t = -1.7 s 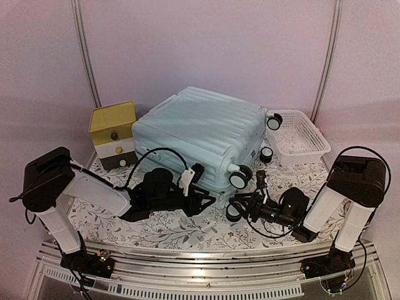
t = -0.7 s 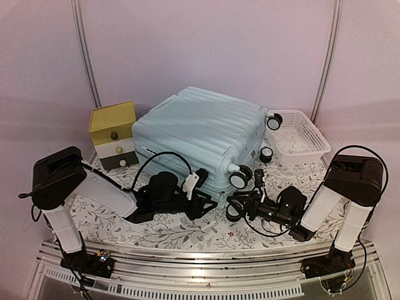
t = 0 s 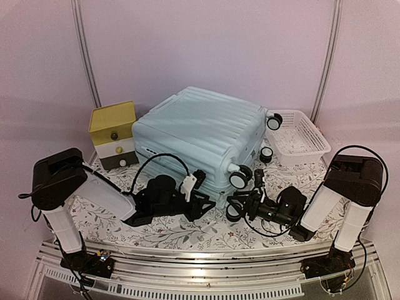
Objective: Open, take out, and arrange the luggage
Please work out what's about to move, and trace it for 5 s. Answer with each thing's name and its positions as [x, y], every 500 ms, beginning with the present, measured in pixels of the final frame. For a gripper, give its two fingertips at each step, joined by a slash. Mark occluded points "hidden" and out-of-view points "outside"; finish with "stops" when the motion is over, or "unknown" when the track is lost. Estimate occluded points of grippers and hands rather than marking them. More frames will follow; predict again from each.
robot's left gripper: [209, 198]/[215, 204] [210, 195]/[216, 201] [214, 198]/[220, 203] [214, 199]/[220, 205] [217, 200]/[221, 204] [210, 197]/[214, 202] [212, 191]/[217, 196] [230, 187]/[234, 192] [223, 187]/[227, 192] [218, 190]/[223, 194] [218, 190]/[223, 194]
robot's right gripper: [227, 199]/[233, 195] [227, 199]/[233, 195] [227, 198]/[233, 194] [228, 198]/[234, 194] [228, 198]/[234, 194] [231, 203]/[236, 200] [232, 206]/[236, 203] [242, 204]/[246, 202] [247, 204]/[251, 201] [244, 204]/[247, 202] [241, 205]/[244, 203]

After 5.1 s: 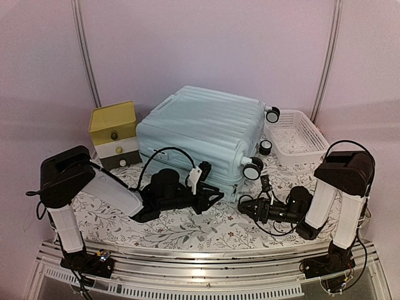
robot's right gripper: [239, 206]/[242, 203] [237, 205]/[240, 203] [234, 204]/[236, 202] [232, 205]/[235, 202] [233, 205]/[235, 202] [232, 203]/[234, 200] [234, 197]/[236, 195] [248, 186]/[251, 186] [259, 171]/[263, 171] [259, 170]/[266, 168] [248, 174]/[259, 169]

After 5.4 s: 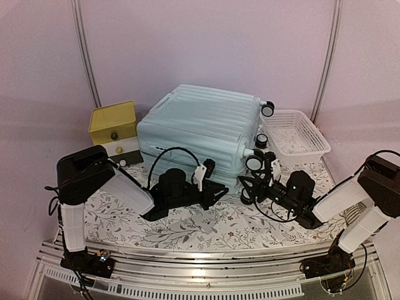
robot's left gripper: [224, 186]/[227, 189] [221, 188]/[225, 191] [220, 189]/[224, 192] [219, 189]/[223, 192] [219, 189]/[223, 192] [219, 189]/[222, 192] [219, 189]/[222, 192] [219, 188]/[222, 191] [215, 180]/[219, 183] stops
robot's right gripper: [241, 178]/[251, 172] [237, 178]/[249, 171] [239, 179]/[255, 172] [239, 179]/[254, 171] [238, 179]/[249, 173] [234, 180]/[245, 174] [235, 179]/[244, 174] [243, 178]/[244, 177] [252, 174]/[253, 174] [257, 170]/[263, 166] [250, 186]/[256, 178]

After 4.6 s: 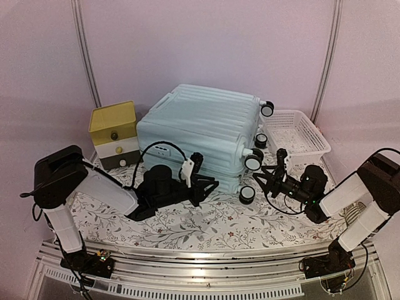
robot's right gripper: [254, 174]/[262, 168] [249, 186]/[255, 179] [243, 185]/[252, 177] [241, 186]/[251, 178] [237, 182]/[247, 174] [238, 180]/[243, 175] [240, 179]/[241, 178] [248, 178]/[249, 177] [248, 180]/[254, 174] [250, 180]/[256, 173] [246, 179]/[250, 173]

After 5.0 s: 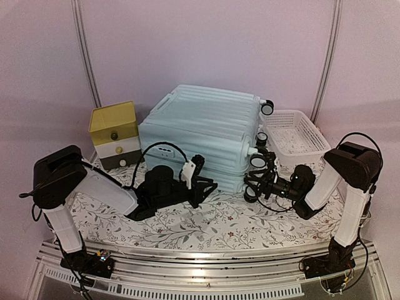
light blue suitcase: [204, 137] [204, 137] [204, 137] [204, 137] [204, 137] [204, 137] [201, 137] [197, 137] stops
robot's left gripper: [212, 181]/[216, 184] [212, 181]/[216, 184] [212, 181]/[216, 184] [212, 179]/[216, 182] [211, 177]/[215, 181] [211, 177]/[215, 181] [198, 169]/[204, 173] [168, 163]/[174, 165] [153, 164]/[164, 166] [138, 162]/[159, 163] [137, 165]/[157, 166]
robot's right gripper: [246, 179]/[250, 173] [247, 177]/[248, 175] [249, 177]/[250, 176] [254, 173]/[257, 169] [261, 169]/[269, 164] [269, 159]/[279, 157] [258, 142]/[269, 140] [225, 172]/[236, 162] [241, 163]/[254, 153] [246, 159]/[265, 151] [238, 149]/[255, 138]

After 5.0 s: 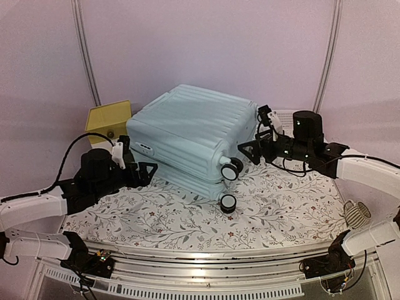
robot's left gripper: [137, 165]/[156, 166] [138, 170]/[157, 171] [146, 167]/[162, 165] [159, 160]/[174, 158] [163, 154]/[179, 154] [154, 159]/[170, 160] [150, 165]/[164, 166] [145, 167]/[158, 172] [143, 165]/[155, 171] stops
robot's right gripper: [238, 148]/[255, 137] [234, 146]/[253, 137] [223, 158]/[237, 146] [216, 189]/[228, 173] [220, 184]/[236, 169] [246, 175]/[262, 164] [252, 187]/[257, 185] [245, 188]/[248, 186] [240, 192]/[241, 191] [238, 192]/[239, 189] [238, 190]/[238, 187]

